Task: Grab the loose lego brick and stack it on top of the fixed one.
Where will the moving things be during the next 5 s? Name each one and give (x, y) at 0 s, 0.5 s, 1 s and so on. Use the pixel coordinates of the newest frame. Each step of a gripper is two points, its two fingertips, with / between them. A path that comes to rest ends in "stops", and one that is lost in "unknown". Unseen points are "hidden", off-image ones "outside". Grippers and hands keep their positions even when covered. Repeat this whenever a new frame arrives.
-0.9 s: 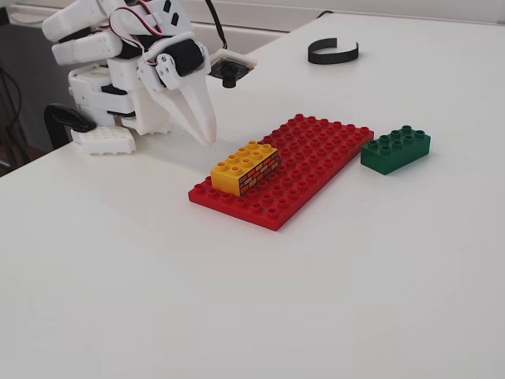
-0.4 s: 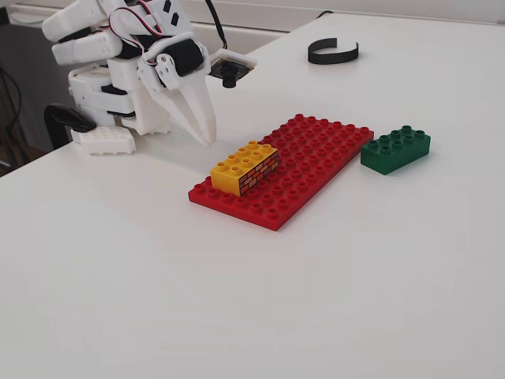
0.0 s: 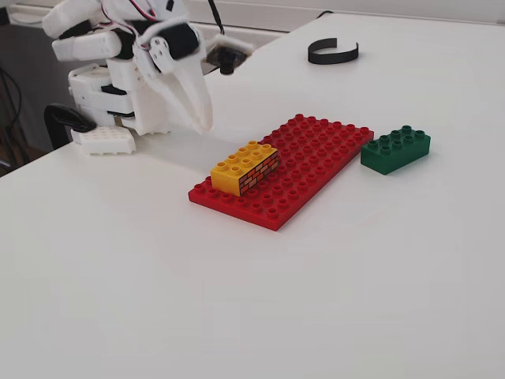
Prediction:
green lego brick: (395, 150) (395, 150) (395, 150) (395, 150) (395, 150) (394, 150) (395, 141) (385, 101) (293, 75) (272, 104) (251, 133)
white robot gripper: (202, 133)/(209, 130) (243, 30)/(251, 28) (377, 62)/(387, 61) (388, 88)/(430, 88) (384, 116)/(446, 122) (373, 137)/(419, 152) (374, 138)/(407, 158) (359, 100)/(402, 117) (267, 75)/(312, 91) (248, 103)/(289, 120) (229, 130)/(266, 149)

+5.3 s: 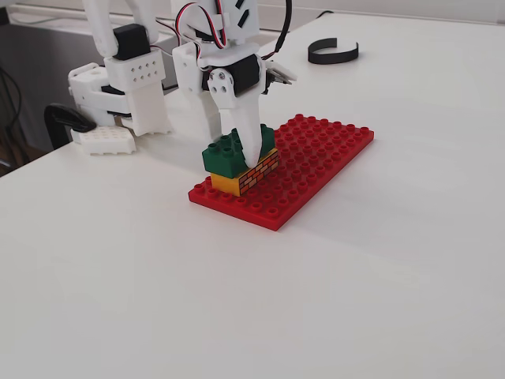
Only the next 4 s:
white robot gripper: (218, 147)/(252, 167) (218, 140)/(260, 158) (217, 133)/(268, 149) (218, 123)/(272, 135) (224, 100)/(258, 104) (229, 76)/(245, 74) (231, 75)/(235, 68) (227, 105)/(231, 100) (223, 136)/(227, 132)

